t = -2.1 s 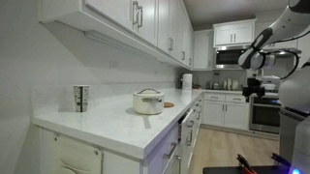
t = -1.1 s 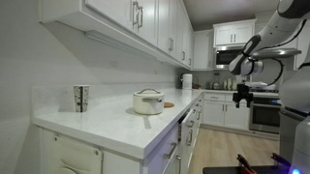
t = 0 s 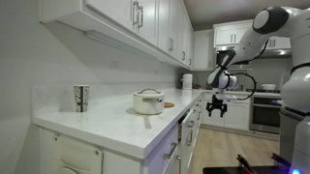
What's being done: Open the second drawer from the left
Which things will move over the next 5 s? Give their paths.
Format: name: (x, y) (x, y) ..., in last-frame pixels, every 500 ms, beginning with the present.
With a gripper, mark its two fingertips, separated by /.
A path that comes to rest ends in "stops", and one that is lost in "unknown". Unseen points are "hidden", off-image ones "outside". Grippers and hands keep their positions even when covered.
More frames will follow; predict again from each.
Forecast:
gripper: (221, 117)/(210, 116) (213, 120)/(202, 118) (209, 122)/(198, 119) (206, 122)/(196, 120) (207, 123)/(197, 120) (205, 124)/(195, 120) (204, 125)/(193, 122) (202, 127)/(192, 123) stops

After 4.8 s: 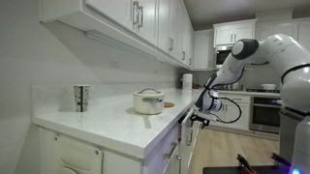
white-fronted wooden drawer: (185, 124) (184, 124) (184, 124) (184, 124) (184, 124) (186, 125) (190, 126) (193, 127) (196, 127) (198, 127) (200, 128)
gripper: (202, 128)/(192, 125) (202, 128)/(192, 125) (201, 128)/(191, 125) (201, 128)/(191, 125) (201, 128)/(191, 125) (204, 129)/(194, 125) (215, 130)/(204, 126) (223, 131)/(211, 128) (228, 131)/(216, 128) (233, 132)/(220, 128) (237, 132)/(224, 129)

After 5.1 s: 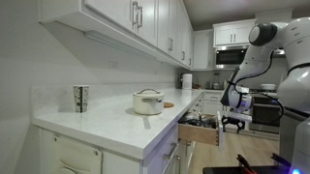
white-fronted wooden drawer: (201, 128) (203, 129) (206, 129) (212, 130) (211, 130) (211, 130) (211, 130) (211, 131) stops
gripper: (238, 132)/(225, 129) (242, 133)/(229, 130) (247, 134)/(233, 130) (256, 136)/(242, 132) (253, 137)/(239, 133) (253, 137)/(239, 133) (253, 137)/(239, 133) (253, 137)/(239, 133) (253, 123)/(240, 119) (248, 107)/(237, 102) (250, 106)/(239, 101)

